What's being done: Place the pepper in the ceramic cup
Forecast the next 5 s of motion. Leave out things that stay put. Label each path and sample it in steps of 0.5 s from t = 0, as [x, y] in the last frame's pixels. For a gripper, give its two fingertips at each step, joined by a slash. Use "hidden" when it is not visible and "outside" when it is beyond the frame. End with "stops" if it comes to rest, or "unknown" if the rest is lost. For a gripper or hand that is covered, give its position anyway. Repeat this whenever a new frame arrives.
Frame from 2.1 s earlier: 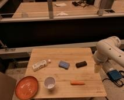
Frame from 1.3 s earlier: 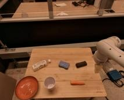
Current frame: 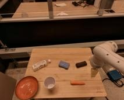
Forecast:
robot's right gripper: [91, 76]/[88, 62] [89, 79]/[86, 64] [87, 82]/[83, 67] [85, 85]/[82, 69] [83, 86]/[81, 71] [82, 87]/[80, 72] [80, 88]/[78, 73] [79, 88]/[77, 74] stops

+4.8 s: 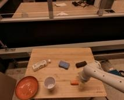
orange pepper: [77, 83] [77, 83] [77, 83] [77, 83] [77, 82] [77, 81] [78, 80] [76, 79] [74, 77] [73, 77] [72, 77]
robot's right gripper: [79, 88]/[77, 74] [78, 88]/[77, 74] [78, 88]/[77, 75] [78, 88]/[77, 75] [77, 85]/[77, 78] [77, 82]/[77, 81] [77, 80]/[77, 79] [76, 79]/[76, 78] [75, 78]/[74, 77] [73, 77]/[73, 76] [72, 77]/[71, 76]

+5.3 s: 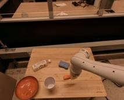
orange pepper: [71, 76] [68, 76] [65, 75] [63, 75] [61, 75] [59, 75] [58, 76] [57, 76] [56, 76] stops
robot's right gripper: [71, 77]/[71, 76] [68, 76]/[68, 75] [65, 75]/[65, 74] [63, 75]/[62, 74] [61, 75]/[61, 74] [60, 76]/[59, 74] [58, 76]/[58, 75] [57, 76]/[57, 75] [57, 76]/[56, 75] stops

